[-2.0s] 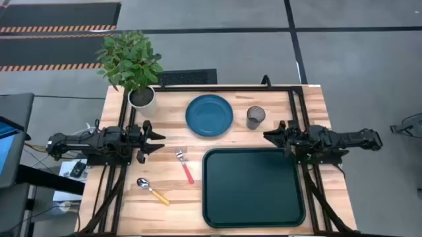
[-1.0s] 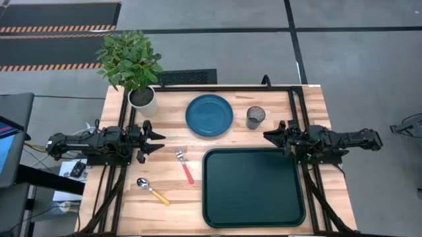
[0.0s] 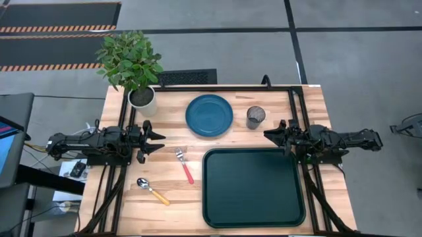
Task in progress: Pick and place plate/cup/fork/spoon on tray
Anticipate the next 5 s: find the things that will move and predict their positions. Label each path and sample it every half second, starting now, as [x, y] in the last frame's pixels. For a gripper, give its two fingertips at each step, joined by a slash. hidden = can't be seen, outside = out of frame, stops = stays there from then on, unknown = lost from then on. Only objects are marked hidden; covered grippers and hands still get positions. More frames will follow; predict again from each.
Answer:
blue plate: [209, 115] [209, 115] [209, 115] [209, 115] [209, 115] [209, 115] [209, 115] [209, 115] [210, 120] [211, 122] [213, 134]
robot's left gripper: [166, 139]/[165, 145] [166, 137]/[165, 143] [166, 135]/[165, 141] [169, 122]/[171, 126] [185, 115]/[190, 118] [185, 111]/[190, 114] [186, 111]/[190, 114] [184, 116]/[189, 118] [188, 119]/[190, 120] [194, 112]/[194, 112] [189, 111]/[189, 111]
robot's right gripper: [264, 134]/[264, 131] [265, 126]/[266, 123] [266, 124]/[266, 122] [268, 118]/[269, 115] [266, 117]/[268, 112] [276, 104]/[284, 102] [266, 108]/[273, 106] stops

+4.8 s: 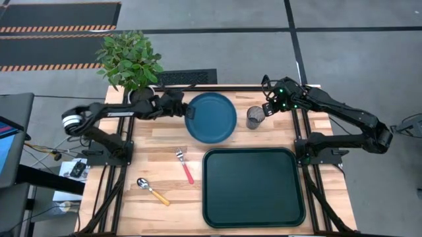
blue plate: [211, 117] [216, 159] [222, 181] [233, 189] [252, 190] [264, 193] stops
robot's left gripper: [192, 107]/[192, 107] [196, 140]/[196, 140] [211, 162]/[211, 162] [219, 169]/[219, 169] [242, 162]/[242, 162] [256, 170]/[256, 170] [256, 168]/[256, 169] [259, 165]/[261, 173] [230, 165]/[230, 166] [231, 177]/[231, 177] [238, 180]/[238, 180]

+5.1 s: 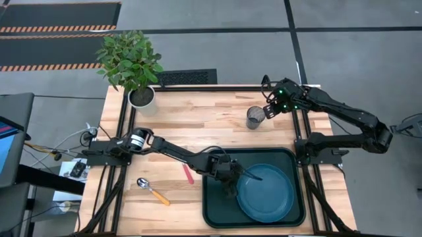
blue plate: [265, 193] [266, 193] [266, 193] [268, 193] [271, 193] [272, 194] [272, 194] [274, 195] stops
robot's left gripper: [238, 180]/[238, 180] [246, 181]/[246, 181] [230, 179]/[230, 179] [241, 185]/[241, 185] [244, 186]/[244, 186] [221, 157]/[221, 157] [196, 143]/[196, 143] [193, 142]/[193, 142] [194, 141]/[194, 141] [221, 123]/[223, 131] [237, 105]/[241, 113]
robot's right gripper: [269, 108]/[273, 106] [268, 108]/[273, 106] [268, 108]/[273, 106] [268, 108]/[273, 106] [266, 111]/[271, 108] [255, 130]/[256, 129] [238, 162]/[238, 162] [249, 171]/[249, 171] [252, 170]/[252, 170] [260, 153]/[262, 150] [274, 136]/[279, 133]

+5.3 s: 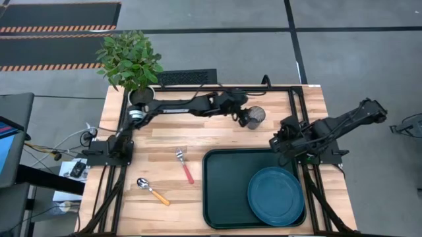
translucent gray cup: [255, 117] [255, 117] [250, 122] [243, 137] [245, 148] [246, 156] stops
robot's left gripper: [246, 103]/[251, 110] [245, 106]/[250, 112] [247, 112]/[247, 112] [242, 129]/[242, 129] [243, 147]/[243, 147] [244, 149]/[244, 149] [247, 147]/[248, 152] [237, 139]/[239, 149] [209, 136]/[212, 147] [201, 135]/[205, 146] [199, 134]/[204, 145]
robot's right gripper: [274, 134]/[279, 131] [274, 136]/[278, 134] [274, 136]/[278, 134] [275, 136]/[279, 133] [275, 137]/[280, 134] [275, 137]/[279, 134] [275, 138]/[279, 135] [260, 141]/[264, 137] [252, 148]/[256, 143] [253, 149]/[257, 144] [254, 151]/[256, 148]

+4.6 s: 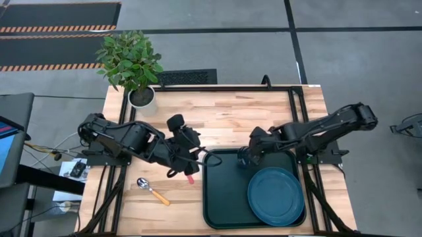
translucent gray cup: [247, 157] [249, 157] [255, 156] [270, 152] [280, 153] [284, 155] stops
robot's left gripper: [200, 135]/[205, 146] [199, 134]/[204, 145] [198, 134]/[202, 145] [197, 134]/[202, 145] [197, 134]/[202, 145] [197, 133]/[202, 144] [196, 135]/[201, 146] [194, 136]/[198, 147] [186, 139]/[190, 150] [181, 153]/[188, 160] [179, 157]/[186, 160]
robot's right gripper: [252, 151]/[257, 145] [255, 150]/[256, 148] [264, 147]/[264, 146] [278, 142]/[278, 142] [291, 145]/[291, 145] [293, 147]/[295, 146] [291, 148]/[296, 145] [287, 150]/[295, 146] [284, 147]/[291, 142] [283, 143]/[289, 139] [282, 143]/[288, 138]

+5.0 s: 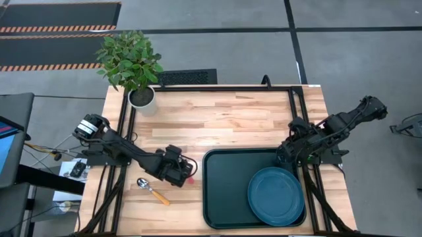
red-handled fork: [185, 166] [185, 164] [185, 162] [190, 158] [205, 165] [221, 175] [235, 185] [242, 193] [242, 195] [236, 190] [222, 181]
robot's left gripper: [179, 157]/[186, 160] [183, 156]/[190, 158] [187, 155]/[187, 155] [191, 149]/[191, 149] [212, 156]/[212, 156] [228, 163]/[228, 163] [243, 182]/[243, 182] [246, 176]/[246, 176] [242, 186]/[242, 186] [237, 173]/[237, 173] [218, 181]/[218, 181]
robot's right gripper: [282, 143]/[288, 138] [282, 141]/[288, 137] [281, 139]/[287, 135] [280, 138]/[286, 134] [273, 142]/[279, 137] [271, 143]/[276, 138] [272, 152]/[276, 146] [274, 164]/[277, 157] [262, 171]/[262, 162] [260, 177]/[258, 168] [251, 178]/[249, 169]

